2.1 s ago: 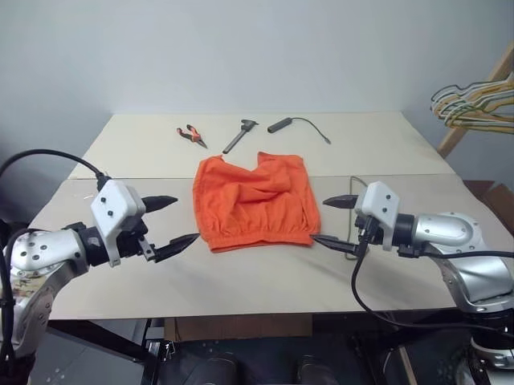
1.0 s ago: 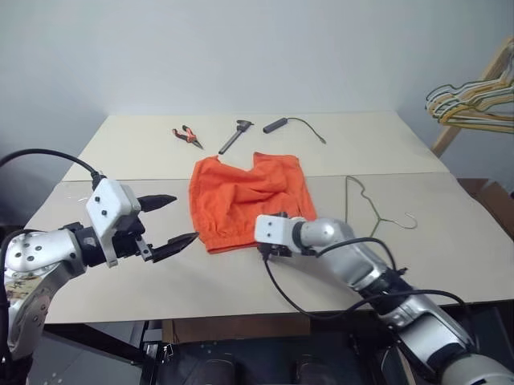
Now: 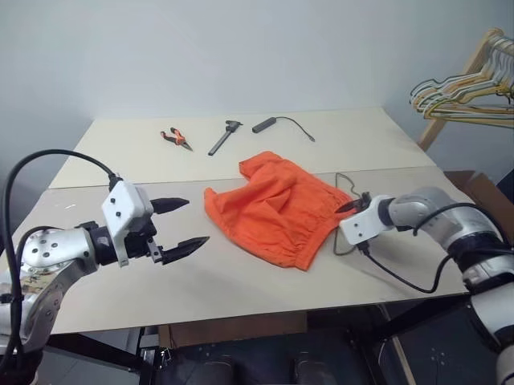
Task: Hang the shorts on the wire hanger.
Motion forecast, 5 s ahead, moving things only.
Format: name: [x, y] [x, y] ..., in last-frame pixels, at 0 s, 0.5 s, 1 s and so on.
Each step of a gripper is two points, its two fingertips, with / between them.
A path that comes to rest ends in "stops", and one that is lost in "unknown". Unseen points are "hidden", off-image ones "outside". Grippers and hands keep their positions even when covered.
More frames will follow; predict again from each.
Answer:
orange shorts: [277, 211] [277, 211] [277, 209] [280, 201] [277, 202] [260, 211] [243, 236] [231, 254] [223, 244] [217, 84] [213, 149]
olive green wire hanger: [356, 214] [355, 214] [353, 214] [347, 211] [342, 210] [334, 208] [332, 209] [336, 210] [339, 211] [333, 206] [325, 206]
left gripper: [190, 202]/[210, 237] [192, 201]/[211, 237] [196, 201]/[211, 237] [212, 207]/[217, 239] [219, 217]/[220, 230] [185, 257]/[184, 263] [178, 310]/[177, 316] outside outside [119, 0]/[120, 6] [138, 138]/[138, 145]
right gripper: [335, 211]/[338, 215] [316, 222]/[318, 243] [294, 238]/[289, 257] [317, 236]/[316, 241] [321, 234]/[320, 240] [321, 228]/[322, 233] [307, 225]/[310, 230] [292, 238]/[296, 243] [283, 213]/[287, 219] [292, 4]/[292, 10] [281, 96]/[283, 102]

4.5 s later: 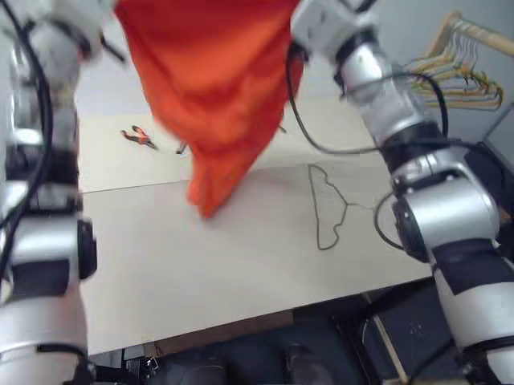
orange shorts: [217, 84] [213, 149] [210, 215] [209, 245] [215, 253] [215, 259] [215, 259] [213, 261] [198, 264] [186, 265] [186, 265]
olive green wire hanger: [333, 206] [325, 206] [317, 205] [321, 207] [322, 206] [323, 204] [330, 192] [342, 144] [304, 146] [299, 159] [290, 158]
left gripper: [119, 0]/[120, 6] [138, 138]/[138, 145] [156, 276]/[155, 283] [171, 328]/[168, 345] [183, 265]/[175, 320] [219, 204]/[227, 250] [220, 194]/[232, 236] [234, 154]/[254, 181] [246, 155]/[257, 183] [242, 157]/[243, 187] [239, 167]/[242, 193]
right gripper: [292, 4]/[292, 10] [281, 96]/[283, 102] [271, 188]/[274, 193] [280, 231]/[283, 242] [314, 231]/[316, 263] [325, 221]/[320, 237] [333, 217]/[334, 223] [362, 176]/[362, 182] [356, 147]/[354, 153] [353, 156]/[351, 162] [346, 150]/[344, 156]

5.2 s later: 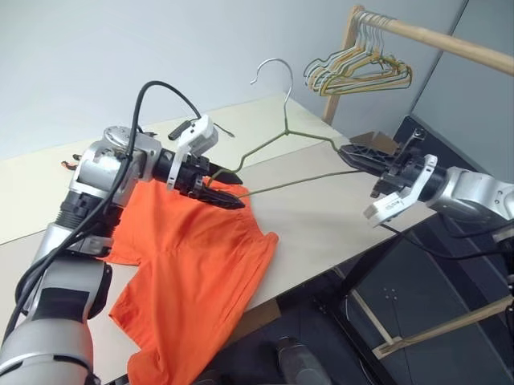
orange shorts: [186, 265] [186, 265] [186, 265] [204, 264] [213, 261] [217, 259] [221, 258] [224, 257] [222, 257] [230, 249] [237, 240]
olive green wire hanger: [284, 157] [277, 162] [270, 167] [271, 181] [269, 184] [302, 194] [339, 213] [344, 226] [323, 226] [310, 197] [298, 168]
left gripper: [243, 183]/[246, 206] [235, 189]/[237, 203] [226, 195]/[227, 200] [223, 202]/[225, 207] [221, 203]/[223, 208] [208, 184]/[213, 204] [210, 194]/[215, 230] [214, 209]/[218, 251] [212, 210]/[215, 253] [207, 201]/[209, 244] [201, 191]/[204, 234]
right gripper: [340, 147]/[338, 153] [344, 143]/[337, 166] [348, 140]/[337, 179] [326, 175]/[322, 209] [315, 195]/[312, 210] [337, 223]/[335, 229] [359, 251]/[356, 255] [358, 265]/[355, 269] [337, 262]/[335, 267] [329, 233]/[326, 238] [320, 204]/[317, 208]

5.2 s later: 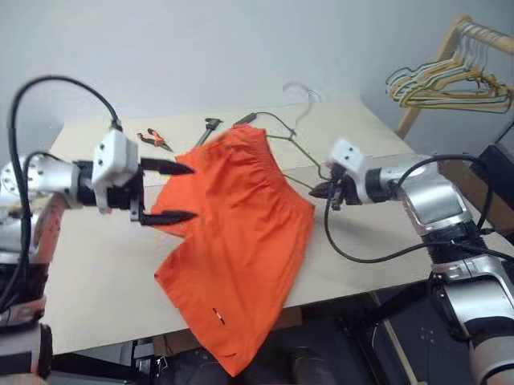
orange shorts: [235, 234] [225, 246] [217, 253] [215, 253] [215, 254] [213, 253] [210, 251] [226, 251] [237, 249] [244, 249] [239, 251]
olive green wire hanger: [284, 156] [250, 172] [230, 181] [232, 183] [228, 175] [227, 170] [226, 164] [224, 183] [225, 198] [232, 199] [230, 197]
left gripper: [196, 172]/[198, 215] [194, 171]/[189, 210] [191, 174]/[182, 207] [190, 192]/[190, 197] [187, 195]/[186, 201] [186, 192]/[186, 197] [186, 189]/[185, 194] [179, 199]/[179, 204] [177, 207]/[176, 211] [194, 210]/[194, 214] [190, 208]/[190, 212]
right gripper: [311, 189]/[308, 193] [291, 195]/[289, 199] [279, 198]/[277, 203] [279, 195]/[277, 208] [364, 168]/[341, 193] [314, 194]/[302, 209] [263, 219]/[263, 224] [291, 208]/[290, 212] [311, 199]/[307, 206] [319, 195]/[303, 220] [282, 144]/[265, 179]

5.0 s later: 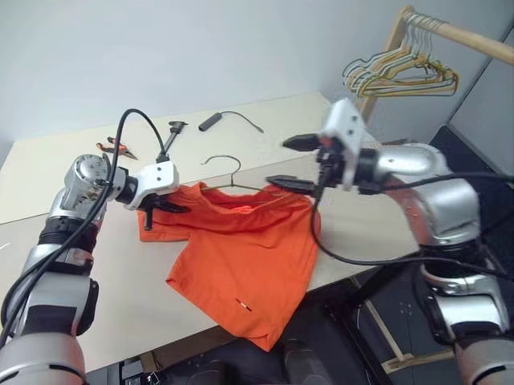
orange shorts: [239, 251] [237, 252] [237, 251] [237, 252] [237, 251] [237, 251] [237, 250] [239, 250] [241, 245] stops
olive green wire hanger: [230, 197] [230, 199] [232, 198] [239, 202] [242, 203] [248, 208] [253, 212] [254, 205] [253, 195] [252, 186] [251, 188]
left gripper: [190, 208]/[190, 212] [189, 209]/[188, 213] [179, 197]/[179, 213] [164, 183]/[165, 211] [156, 192]/[159, 209] [152, 191]/[154, 204] [147, 191]/[148, 198] [164, 194]/[163, 206] [192, 186]/[187, 209] [214, 180]/[212, 206] [209, 193]/[208, 198]
right gripper: [282, 144]/[265, 179] [232, 184]/[227, 197] [230, 192]/[227, 197] [235, 195]/[233, 200] [240, 196]/[238, 201] [248, 201]/[245, 205] [255, 205]/[253, 209] [255, 197]/[252, 202] [253, 184]/[251, 190] [251, 174]/[249, 180] [251, 170]/[248, 183]

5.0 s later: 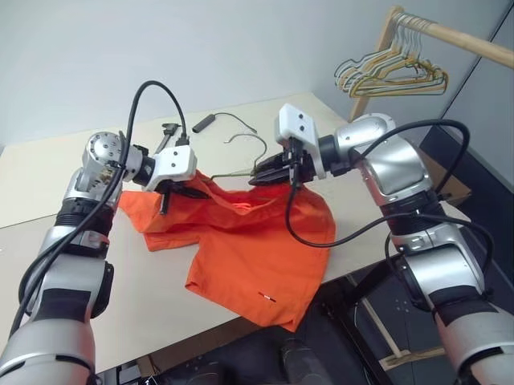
orange shorts: [241, 241] [237, 240] [238, 238] [238, 238] [297, 227] [364, 212] [432, 197] [446, 210] [459, 229] [458, 241] [454, 249]
olive green wire hanger: [251, 188] [243, 188] [248, 186] [250, 184] [330, 175] [419, 162] [509, 148] hidden hidden hidden hidden
left gripper: [209, 193]/[208, 198] [202, 197]/[202, 201] [206, 193]/[206, 197] [209, 196]/[208, 200] [224, 167]/[229, 180] [234, 133]/[245, 158] [243, 99]/[262, 136] [242, 102]/[261, 139] [238, 103]/[258, 139] [227, 112]/[249, 148] [217, 126]/[239, 160]
right gripper: [251, 170]/[248, 183] [314, 166]/[307, 200] [294, 184]/[286, 209] [290, 205]/[288, 211] [348, 203]/[346, 209] [413, 195]/[411, 200] [477, 187]/[475, 192] [496, 193]/[494, 198] [507, 205]/[506, 210] outside [422, 68]/[424, 112]

